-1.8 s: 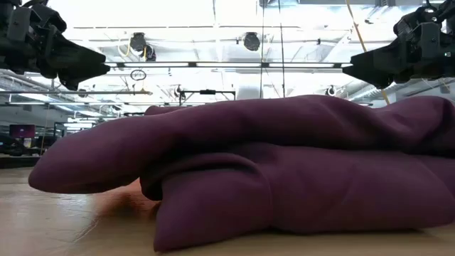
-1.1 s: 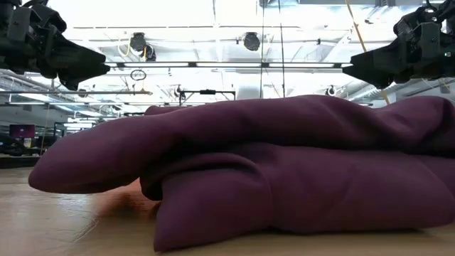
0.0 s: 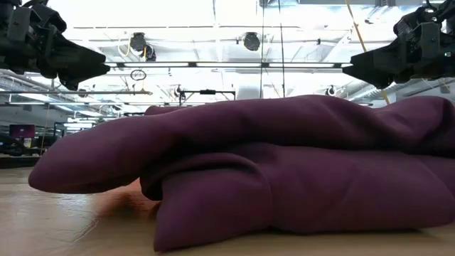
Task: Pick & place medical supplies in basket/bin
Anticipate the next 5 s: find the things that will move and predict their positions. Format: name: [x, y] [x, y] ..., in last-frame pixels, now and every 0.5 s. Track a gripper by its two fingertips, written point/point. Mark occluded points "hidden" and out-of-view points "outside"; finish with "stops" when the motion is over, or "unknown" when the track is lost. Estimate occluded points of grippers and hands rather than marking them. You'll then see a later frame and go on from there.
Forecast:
robot's right gripper: [350, 64]/[344, 73] [350, 64]/[344, 73] [350, 64]/[344, 73] [350, 64]/[344, 73] [350, 64]/[344, 73] [350, 53]/[343, 66] [358, 13]/[347, 37] [363, 43]/[353, 58] outside outside [446, 171]/[436, 172]

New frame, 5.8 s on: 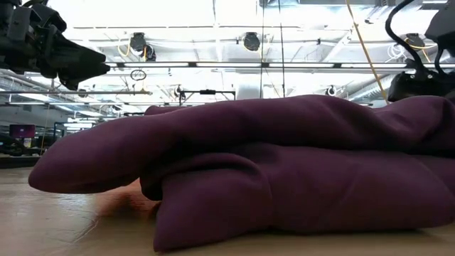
white plastic bottle: hidden hidden [341, 57] [341, 57] [339, 57] [330, 52] [319, 44] [307, 18] [301, 0] [302, 0] [304, 0]
robot's left gripper: [112, 68]/[106, 58] [112, 68]/[106, 58] [112, 68]/[106, 58] [112, 44]/[105, 27] [114, 46]/[109, 29] [132, 54]/[131, 40] [200, 34]/[207, 28] [276, 10]/[291, 22] outside/[302, 5] outside/[299, 3] outside/[299, 1]
robot's right gripper: [412, 164]/[406, 164] [352, 109]/[349, 113] [328, 57]/[327, 63] [328, 57]/[327, 63] [327, 58]/[326, 64] [321, 48]/[320, 56] [308, 37]/[306, 48] outside/[285, 10] outside/[283, 1] outside/[283, 3] outside/[282, 5]

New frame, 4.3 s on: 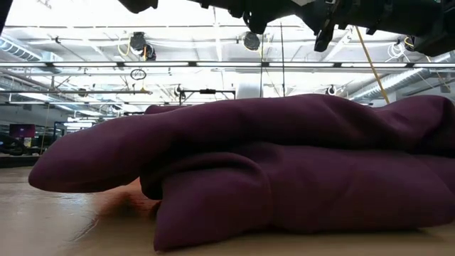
white plastic bottle: [301, 1] [304, 0] [304, 2] [302, 2] [292, 9] [264, 23] [261, 12] hidden hidden hidden hidden
robot's left gripper: outside/[299, 6] outside/[300, 2] outside outside [292, 1]/[300, 3] [258, 15]/[262, 7] [258, 12]/[260, 2] outside outside outside outside
robot's right gripper: outside/[283, 2] outside/[282, 4] outside/[281, 8] outside/[281, 8] outside/[282, 10] outside/[299, 7] outside/[277, 9] [262, 1]/[259, 16] outside outside outside

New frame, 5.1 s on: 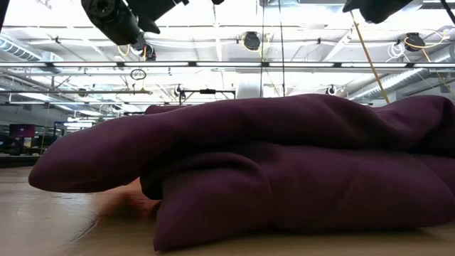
white plastic bottle: hidden hidden [290, 26] [284, 51] [274, 42] [270, 40] [267, 38] [255, 36] [183, 50] [154, 104] hidden
robot's left gripper: outside outside [284, 35]/[290, 16] [273, 33]/[287, 9] [259, 38]/[279, 22] [267, 32]/[286, 13] [270, 33]/[282, 20] [254, 28]/[263, 21] [185, 52]/[191, 48] [163, 112]/[169, 111] [151, 131]/[157, 131]
robot's right gripper: outside outside [280, 26]/[278, 33] [272, 50]/[271, 48] [266, 35]/[267, 30] [265, 28]/[265, 23] [265, 27]/[265, 21] [264, 23]/[267, 17] outside/[273, 3] outside outside

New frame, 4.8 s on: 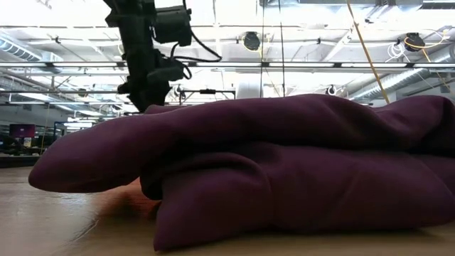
robot's left gripper: [154, 126]/[160, 126] [150, 137]/[156, 136] [150, 137]/[156, 136] [147, 151]/[154, 152] [147, 151]/[155, 152] [153, 142]/[161, 143] [152, 140]/[159, 141] [180, 56]/[184, 49] [175, 30]/[174, 20] [175, 39]/[174, 30] [175, 31]/[174, 21]
robot's right gripper: outside outside outside outside outside outside outside [302, 7]/[305, 12] [344, 82]/[348, 83] [358, 143]/[363, 138] [352, 160]/[358, 155]

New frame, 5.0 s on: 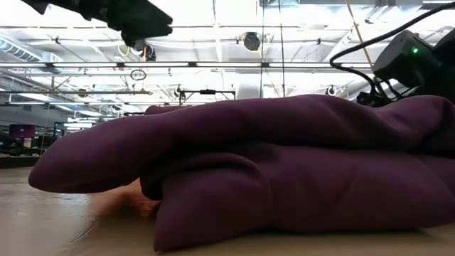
white bottle with tan label: hidden hidden hidden hidden hidden [277, 80] [280, 69] [282, 67] [282, 66] [281, 63] [280, 59]
robot's left gripper: [175, 31]/[174, 21] [170, 24]/[169, 14] [170, 27]/[168, 18] [169, 29]/[169, 20] [178, 18]/[179, 4] [217, 35]/[223, 24] [271, 34]/[278, 22] [285, 45]/[291, 35] [278, 53]/[285, 46] [278, 53]/[288, 41] [280, 53]/[288, 41]
robot's right gripper: [352, 160]/[358, 155] [340, 159]/[349, 156] [337, 162]/[345, 159] [326, 149]/[330, 147] [292, 114]/[293, 115] [272, 89]/[271, 89] [278, 81]/[275, 82] [279, 80]/[276, 82] [279, 80]/[276, 81] [277, 74]/[274, 76] [276, 72]/[273, 74]

